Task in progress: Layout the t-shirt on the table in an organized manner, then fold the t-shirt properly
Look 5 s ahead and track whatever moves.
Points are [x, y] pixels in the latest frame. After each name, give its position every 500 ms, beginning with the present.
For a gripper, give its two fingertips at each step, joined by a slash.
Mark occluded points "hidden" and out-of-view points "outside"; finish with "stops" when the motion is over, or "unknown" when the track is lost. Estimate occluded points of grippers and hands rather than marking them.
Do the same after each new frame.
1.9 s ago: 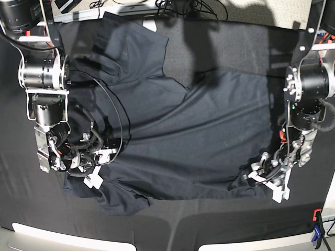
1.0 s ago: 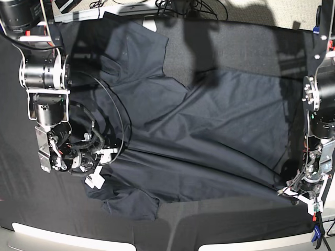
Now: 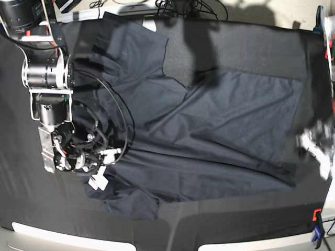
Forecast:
dark grey t-shirt: [171, 124] [171, 124] [171, 124] [171, 124] [172, 123] [177, 119] [179, 117] [186, 114] [186, 114] [184, 114] [183, 113]
robot's left gripper: [304, 158]/[296, 157] [312, 103]/[304, 104] [307, 100]/[299, 101] [305, 100]/[297, 100] [287, 87]/[286, 87] [307, 66]/[307, 66] [306, 52]/[306, 52] [327, 61]/[327, 61] [326, 57]/[326, 57] [332, 58]/[323, 60] outside/[327, 74]
robot's right gripper: [122, 150]/[114, 151] [122, 150]/[114, 151] [122, 150]/[114, 151] [122, 150]/[114, 151] [122, 150]/[114, 151] [122, 150]/[114, 151] [122, 150]/[114, 152] [132, 182]/[124, 184] [131, 181]/[123, 184] [132, 179]/[124, 183] [134, 181]/[126, 185]

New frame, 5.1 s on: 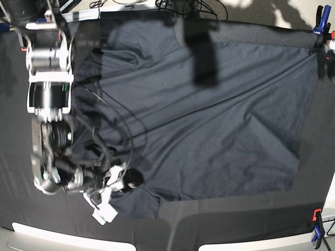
robot's left gripper: outside/[330, 80] outside/[333, 93] stops
robot's right gripper: [137, 182]/[128, 187] [132, 117]/[123, 127] [125, 52]/[116, 65] [113, 30]/[105, 43] [95, 34]/[91, 45] [119, 22]/[115, 38] [123, 35]/[117, 50] [123, 49]/[117, 64] [123, 43]/[117, 57] [131, 49]/[126, 61] [125, 42]/[120, 53]

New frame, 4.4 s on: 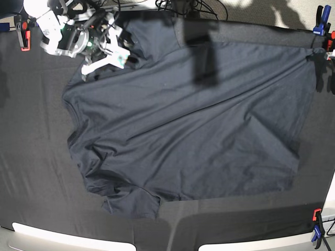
robot's left gripper: outside/[333, 93] outside/[333, 93] outside/[331, 91] outside [318, 69]/[311, 59] [317, 61]/[313, 51] [316, 51]/[312, 41] [315, 59]/[311, 49] [321, 71]/[316, 61] [314, 63]/[310, 53] [314, 57]/[314, 57]
robot's right gripper: [130, 48]/[125, 60] [126, 44]/[121, 55] [120, 48]/[120, 49] [121, 51]/[120, 51] [120, 56]/[119, 57] stops

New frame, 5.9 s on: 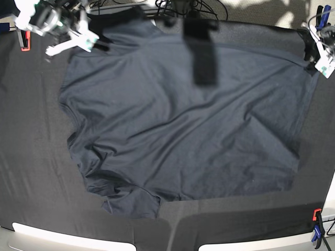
dark grey t-shirt: [178, 113] [177, 109] [176, 117] [175, 134] [175, 135] stops
robot's left gripper: [307, 58]/[306, 57] [307, 45]/[306, 44] [319, 67]/[318, 66] [313, 95]/[313, 95] [312, 108]/[312, 108] [312, 109]/[312, 109] [310, 110]/[301, 105] [328, 113]/[319, 109] [313, 122]/[302, 118] [309, 121]/[298, 118] [309, 122]/[299, 118]
robot's right gripper: [91, 36]/[91, 37] [92, 12]/[92, 12] [87, 48]/[86, 49] [75, 91]/[75, 91] [74, 113]/[73, 114] [79, 106]/[79, 106] [81, 108]/[71, 117] [77, 122]/[66, 131] [89, 76]/[79, 87] [106, 55]/[99, 67] [94, 60]/[87, 71]

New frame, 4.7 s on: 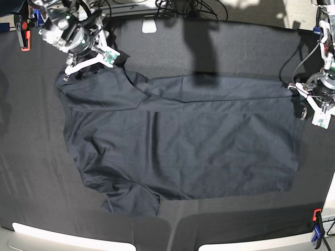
dark grey t-shirt: [174, 136] [174, 136] [174, 136] [174, 136] [174, 136] [174, 136] [175, 134] [175, 121] [175, 109] stops
robot's left gripper: [309, 122]/[299, 118] [309, 122]/[299, 118] [309, 122]/[299, 118] [308, 114]/[299, 107] [312, 91]/[306, 80] [303, 91]/[298, 81] [303, 83]/[302, 82] [307, 52]/[306, 51] [305, 40]/[304, 39] [305, 37]/[304, 36] [313, 40]/[309, 29]
robot's right gripper: [103, 58]/[96, 70] [90, 62]/[83, 74] [73, 62]/[67, 70] [73, 66]/[73, 67] [73, 74]/[73, 75] [71, 72]/[71, 73] [71, 72]/[71, 73] [54, 51]/[54, 52] [57, 34]/[57, 35] [57, 33]/[57, 34] [65, 33]/[64, 37]

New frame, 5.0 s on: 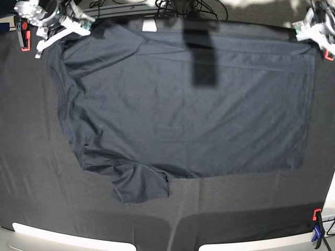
robot's left gripper: [313, 40]/[309, 29] [324, 119]/[315, 113] [311, 163]/[304, 164] [307, 163]/[299, 165] [297, 159]/[290, 162] [289, 161]/[288, 161] stops
robot's right gripper: [65, 33]/[64, 37] [70, 92]/[54, 103] [88, 141]/[72, 145] [90, 141]/[75, 145] [91, 139]/[76, 144] [89, 152]/[74, 156] [99, 182]/[84, 184] [102, 172]/[88, 172] [120, 189]/[107, 189] [122, 178]/[108, 178] [113, 173]/[112, 174]

